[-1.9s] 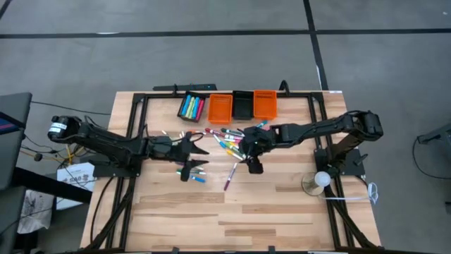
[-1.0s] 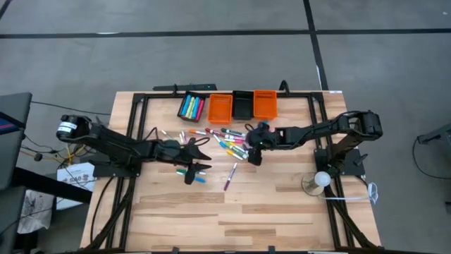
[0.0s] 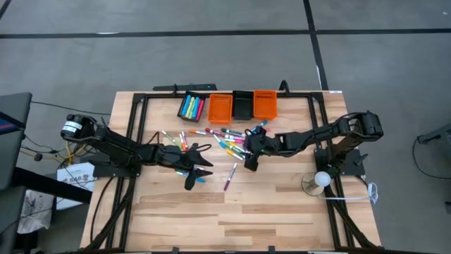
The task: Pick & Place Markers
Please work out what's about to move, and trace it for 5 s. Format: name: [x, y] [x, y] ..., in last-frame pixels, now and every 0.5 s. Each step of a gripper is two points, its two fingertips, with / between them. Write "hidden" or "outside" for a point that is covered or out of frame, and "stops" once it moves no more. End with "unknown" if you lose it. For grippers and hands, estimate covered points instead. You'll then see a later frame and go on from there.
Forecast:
white marker with yellow cap: [235, 147] [235, 147] [235, 147] [235, 147] [235, 147] [235, 147] [235, 147] hidden [247, 208] [253, 212] [252, 213]
robot's right gripper: [240, 153]/[243, 143] [240, 153]/[243, 143] [241, 154]/[243, 143] [243, 153]/[246, 142] [244, 154]/[245, 144] [242, 157]/[243, 147] [239, 157]/[241, 147] [240, 156]/[240, 152] [240, 156]/[240, 153] [238, 155]/[238, 152] [237, 148]/[237, 144]

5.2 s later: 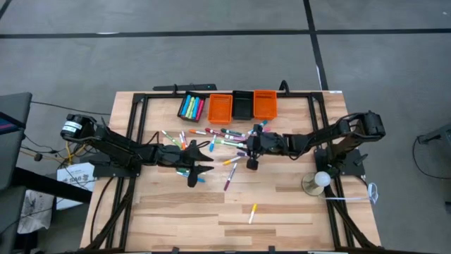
thick light green marker: [233, 144] [229, 122] [247, 103] [263, 99] [265, 104] [268, 107] stops
robot's right gripper: [236, 147]/[237, 144] [236, 127]/[237, 124] [252, 108]/[254, 106] [266, 107]/[269, 105] [265, 108]/[268, 106] [265, 108]/[269, 106] [255, 122]/[258, 118] [255, 145]/[256, 140] [256, 151]/[253, 146] [254, 151]/[252, 146] [250, 150]/[248, 145]

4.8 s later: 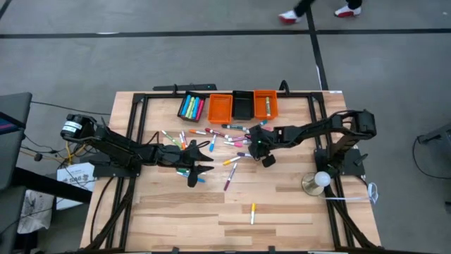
thick dark blue marker: hidden hidden [250, 140] [251, 141] [251, 140] [249, 133] [248, 119] [261, 105] [266, 98] [266, 98] [263, 107]
robot's right gripper: [252, 151]/[250, 146] [251, 145]/[250, 140] [254, 148]/[253, 143] [253, 148]/[253, 145] [252, 150]/[251, 146] [246, 143]/[245, 140] [246, 121]/[248, 118] [260, 101]/[262, 100] [262, 94]/[264, 93] [261, 95]/[265, 93] [257, 99]/[263, 95]

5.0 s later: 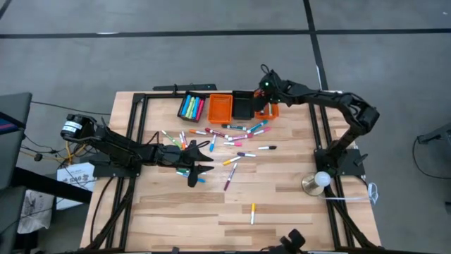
thick light blue marker: [257, 127] hidden hidden hidden [257, 127] [257, 127] hidden hidden [254, 114] [262, 100] [266, 100]
white marker with pink cap: [261, 131] hidden hidden hidden hidden hidden hidden hidden [263, 140] stops
robot's right gripper: [257, 99]/[263, 95] [253, 122]/[254, 117] [250, 132]/[250, 128] [254, 135]/[253, 131] [254, 130]/[253, 126] [254, 130]/[253, 126] [254, 131]/[253, 128] [253, 134]/[253, 131] [250, 129]/[250, 126] [260, 95]/[263, 93] [262, 97]/[265, 96]

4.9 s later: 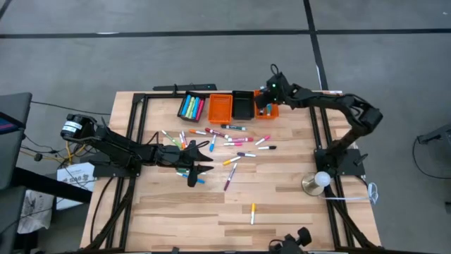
thick pink marker: [241, 140] [240, 138] [241, 139] [241, 139] [241, 140] [241, 139] [240, 139] [240, 139] [245, 123] [261, 104] [268, 100]
robot's right gripper: [263, 96]/[265, 95] [263, 97]/[268, 95] [255, 97]/[261, 93] [245, 131]/[246, 125] [249, 134]/[250, 128] [250, 140]/[250, 134] [246, 141]/[246, 136] [247, 142]/[247, 139] [248, 130]/[249, 127] [268, 101]/[270, 100] [270, 107]/[272, 106]

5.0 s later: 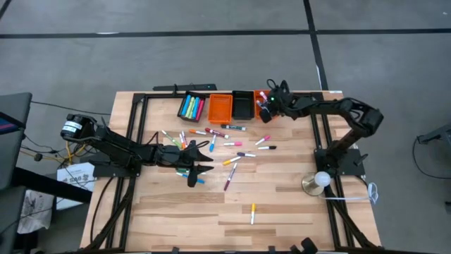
robot's right gripper: [270, 107]/[272, 106] [269, 107]/[271, 106] [269, 107]/[271, 106] [267, 108]/[272, 105] [262, 102]/[266, 99] [250, 115]/[252, 110] [234, 133]/[235, 128] [224, 138]/[225, 134] [221, 141]/[221, 136] [222, 137]/[223, 132] [227, 137]/[228, 132]

